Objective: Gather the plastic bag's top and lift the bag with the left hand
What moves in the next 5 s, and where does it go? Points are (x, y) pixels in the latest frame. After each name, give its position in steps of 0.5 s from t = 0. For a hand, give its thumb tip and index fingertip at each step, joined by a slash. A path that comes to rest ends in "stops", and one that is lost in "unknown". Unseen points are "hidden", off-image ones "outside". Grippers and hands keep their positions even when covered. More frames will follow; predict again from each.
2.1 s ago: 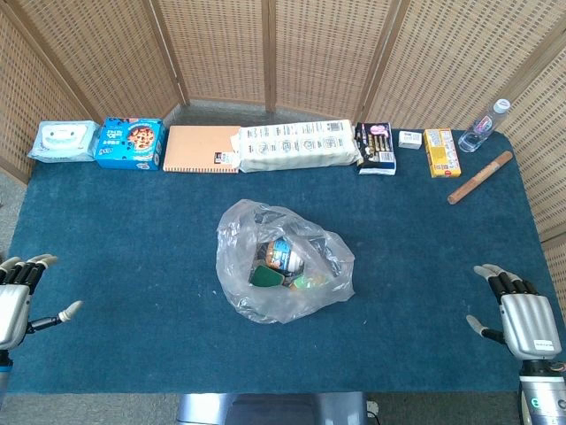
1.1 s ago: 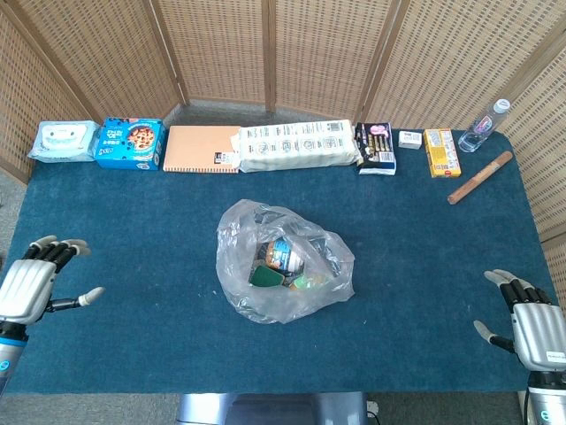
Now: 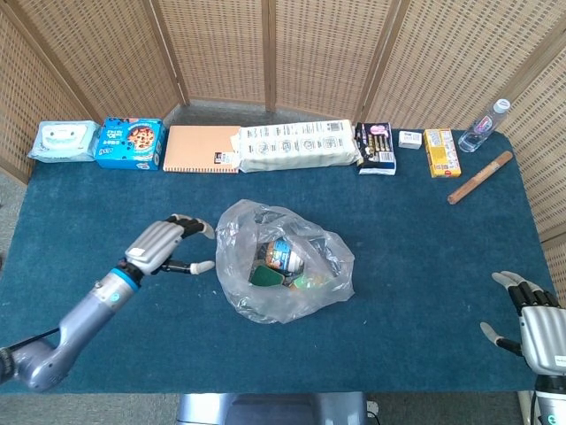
translucent plastic bag with groceries: (279, 264) (282, 264) (286, 265) (286, 264) (286, 264) (287, 264) (282, 260) (274, 253) (277, 254) (275, 257) (272, 263)
left robot hand: (214, 264)/(213, 236) (252, 267)/(257, 239) (266, 251)/(283, 241) (259, 229)/(293, 238) (274, 222)/(302, 242) (254, 208)/(290, 227) (203, 197)/(249, 225) (171, 185)/(219, 223) (170, 182)/(220, 222) (172, 194)/(221, 231) (180, 211)/(225, 243)
right robot hand: (481, 323)/(493, 275) (487, 326)/(501, 277) (490, 328)/(504, 280) (491, 328)/(506, 280) (495, 330)/(511, 282) (499, 332)/(516, 283) (491, 327)/(506, 279) (486, 324)/(500, 275) (484, 320)/(498, 272) (454, 298)/(466, 249) (411, 271)/(419, 220)

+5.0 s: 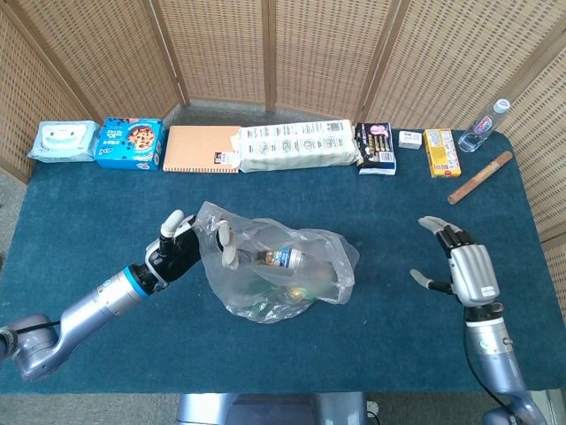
left robot hand: (180, 211)/(225, 243) (194, 210)/(236, 243) (199, 210)/(241, 243) (208, 208)/(247, 241) (210, 209)/(249, 241) (212, 210)/(250, 243) (212, 206)/(251, 238) (211, 201)/(250, 233) (214, 197)/(253, 229) (213, 197)/(252, 229) (204, 200)/(244, 230)
right robot hand: (411, 271)/(419, 220) (385, 270)/(393, 218) (363, 268)/(369, 216) (340, 274)/(347, 215) (336, 270)/(348, 212) (347, 258)/(361, 200) (347, 264)/(357, 209) (345, 270)/(351, 211) (333, 277)/(337, 212) (328, 265)/(337, 198) (337, 252)/(353, 179)

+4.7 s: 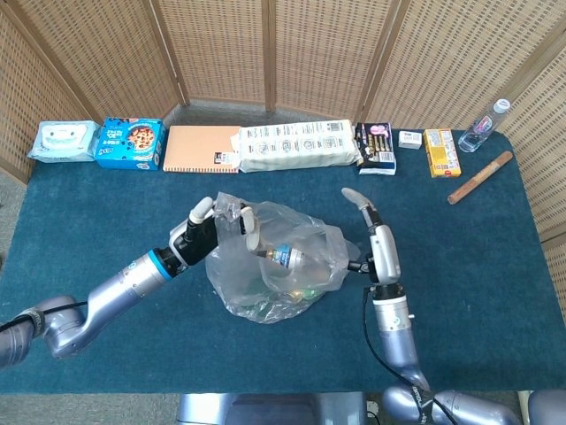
left robot hand: (210, 198)/(250, 230) (200, 202)/(241, 230) (188, 202)/(230, 228) (198, 201)/(238, 228) (214, 206)/(250, 232) (233, 212)/(268, 236) (252, 218)/(286, 239) (262, 226)/(304, 231) (270, 233)/(313, 233) (270, 240)/(316, 240) (265, 233)/(309, 233)
right robot hand: (329, 259)/(342, 190) (342, 247)/(361, 172) (348, 233)/(371, 157) (348, 223)/(375, 144) (346, 222)/(375, 139) (345, 211)/(377, 125) (338, 213)/(366, 126) (327, 218)/(351, 130) (320, 217)/(344, 130) (317, 209)/(346, 126) (322, 211)/(350, 125)

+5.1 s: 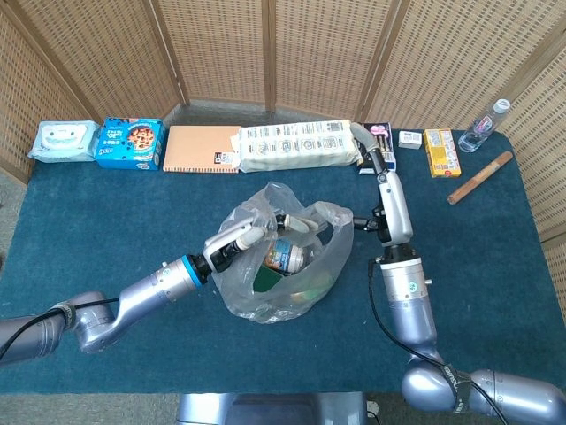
left robot hand: (264, 230)/(308, 230) (264, 228)/(308, 228) (265, 235)/(309, 236) (263, 241)/(309, 242) (276, 236)/(321, 239) (289, 243)/(331, 243) (301, 249)/(342, 248) (310, 253)/(350, 251) (308, 253)/(343, 259) (290, 242)/(329, 254) (273, 225)/(318, 243)
right robot hand: (323, 212)/(351, 125) (321, 221)/(346, 132) (318, 210)/(350, 127) (318, 199)/(356, 121) (312, 202)/(348, 121) (308, 203)/(343, 121) (300, 205)/(333, 124) (290, 205)/(319, 127) (279, 199)/(306, 121) (293, 197)/(318, 122) (303, 201)/(328, 127)

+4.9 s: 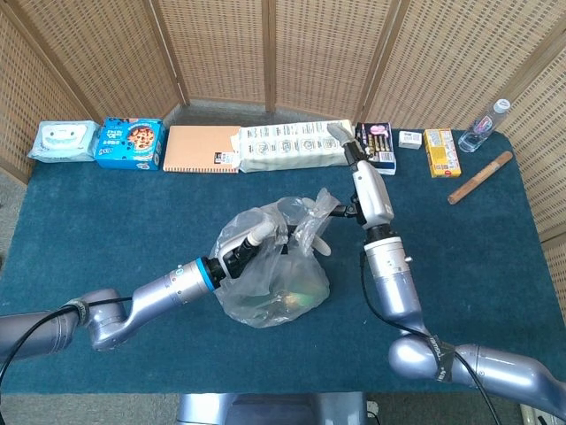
translucent plastic bag with groceries: (273, 261) (273, 259) (272, 258) (273, 258) (277, 260) (280, 262) (274, 258) (270, 254) (266, 252) stops
left robot hand: (273, 225)/(318, 243) (274, 225)/(318, 243) (277, 228)/(319, 240) (286, 234)/(328, 233) (296, 237)/(338, 233) (297, 233)/(340, 238) (271, 216)/(316, 225) (258, 212)/(302, 228) (242, 208)/(285, 223) (238, 209)/(280, 224) (246, 212)/(288, 228)
right robot hand: (302, 200)/(328, 127) (305, 203)/(329, 128) (306, 201)/(330, 126) (303, 199)/(327, 124) (298, 200)/(321, 126) (295, 203)/(317, 130) (297, 211)/(320, 135) (307, 215)/(326, 140) (315, 218)/(332, 142) (316, 219)/(333, 140) (311, 217)/(325, 137)

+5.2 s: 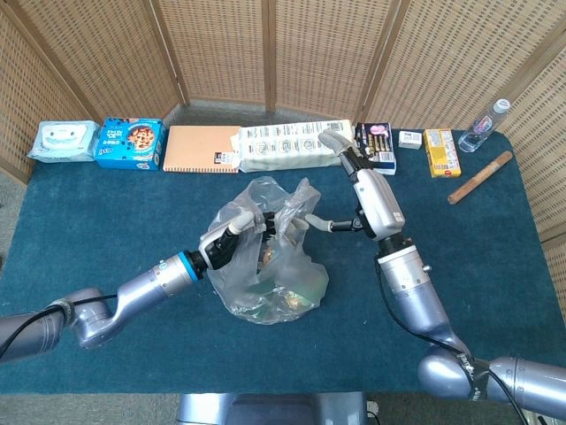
translucent plastic bag with groceries: (266, 253) (271, 257) (272, 255) (273, 259) (268, 256) (266, 252) (264, 251) (259, 251) (258, 253) (259, 257) (255, 230)
left robot hand: (253, 214)/(296, 231) (278, 222)/(317, 241) (283, 219)/(321, 240) (290, 222)/(325, 248) (276, 205)/(294, 241) (261, 189)/(284, 225) (247, 177)/(273, 215) (229, 165)/(260, 205) (222, 159)/(255, 200) (219, 157)/(253, 202) (210, 128)/(251, 182)
right robot hand: (306, 216)/(318, 135) (296, 213)/(309, 132) (294, 209)/(308, 126) (288, 206)/(302, 124) (303, 204)/(317, 124) (317, 211)/(332, 130) (356, 204)/(383, 122) (388, 211)/(424, 136) (402, 227)/(432, 160) (420, 251)/(433, 204) (432, 274)/(442, 236)

